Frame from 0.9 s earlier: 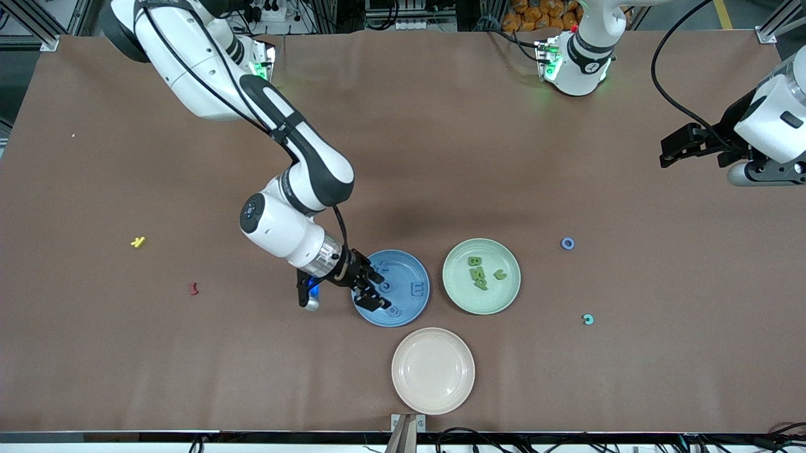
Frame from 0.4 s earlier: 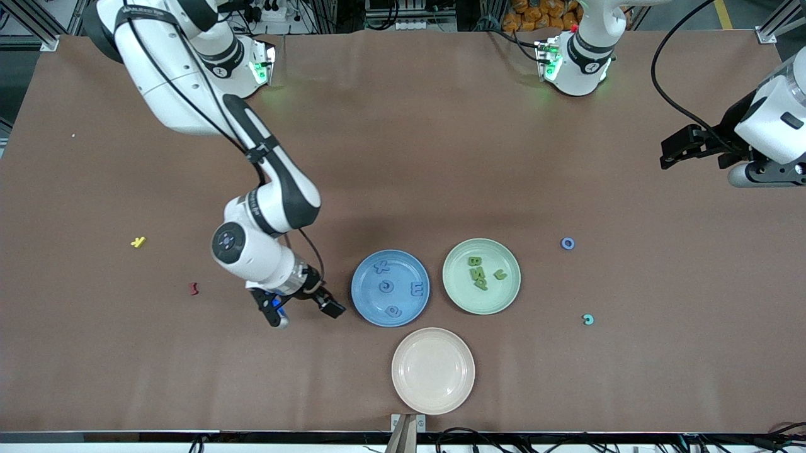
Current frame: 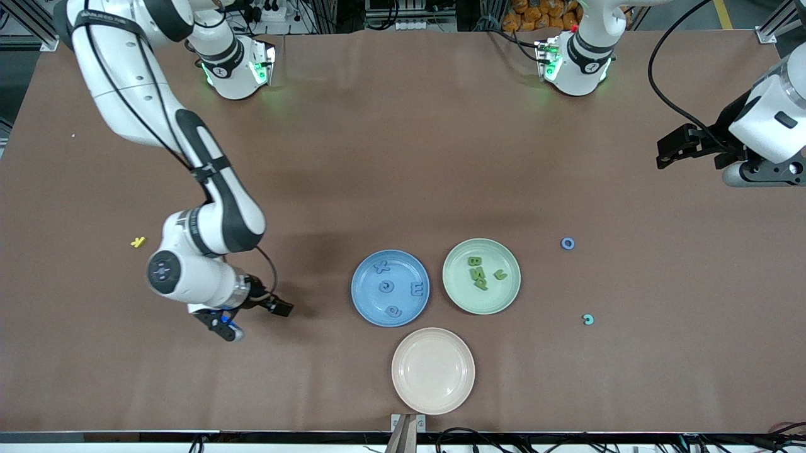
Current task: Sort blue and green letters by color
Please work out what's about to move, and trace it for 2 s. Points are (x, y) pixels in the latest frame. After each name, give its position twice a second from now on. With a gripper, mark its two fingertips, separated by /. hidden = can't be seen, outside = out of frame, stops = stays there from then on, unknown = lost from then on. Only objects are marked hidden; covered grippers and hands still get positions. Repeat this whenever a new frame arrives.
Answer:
robot's right gripper: (265, 291)/(290, 307) (207, 281)/(240, 291) (166, 249)/(205, 252) (105, 228)/(151, 227) (56, 202)/(110, 202)

